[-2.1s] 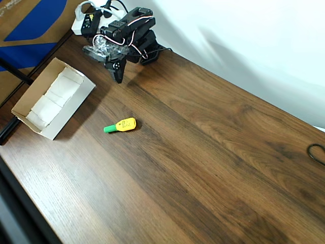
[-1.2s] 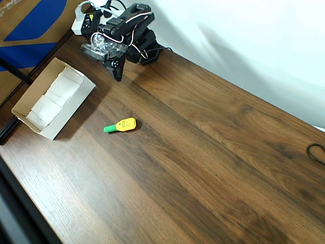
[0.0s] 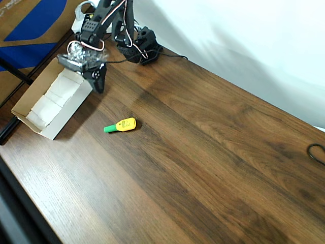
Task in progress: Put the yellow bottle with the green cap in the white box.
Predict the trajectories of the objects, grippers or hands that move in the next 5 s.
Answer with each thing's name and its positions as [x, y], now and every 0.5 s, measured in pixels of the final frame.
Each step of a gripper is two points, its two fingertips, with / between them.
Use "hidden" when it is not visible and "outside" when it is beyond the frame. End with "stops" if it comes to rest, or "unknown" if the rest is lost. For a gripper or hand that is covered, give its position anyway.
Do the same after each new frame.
yellow bottle with green cap: [121, 126] [121, 126] [121, 126] [121, 126] [121, 126] [121, 126] [122, 125] [121, 116] [114, 109] [92, 95] [73, 82]
gripper: [74, 101]/[74, 101] [88, 120]/[91, 120] [105, 126]/[121, 125] [104, 126]/[122, 125] [110, 120]/[127, 119] [102, 127]/[123, 127] [111, 136]/[131, 134] [116, 138]/[127, 137] [113, 137]/[116, 137] [83, 123]/[86, 124] [54, 101]/[55, 102]

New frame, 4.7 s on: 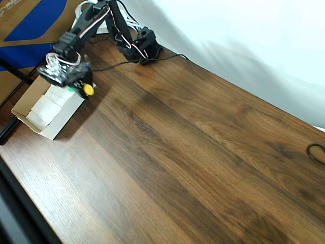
yellow bottle with green cap: [81, 88] [68, 78] [54, 78] [54, 80] [53, 82] stops
gripper: [65, 112]/[68, 113] [48, 95]/[49, 97] [32, 89]/[32, 92] [28, 82]/[27, 84] [31, 84]/[31, 86] [34, 84]/[33, 92] [33, 81]/[33, 81] [45, 79]/[45, 79] [56, 78]/[56, 78] [61, 65]/[61, 65] [79, 82]/[79, 82]

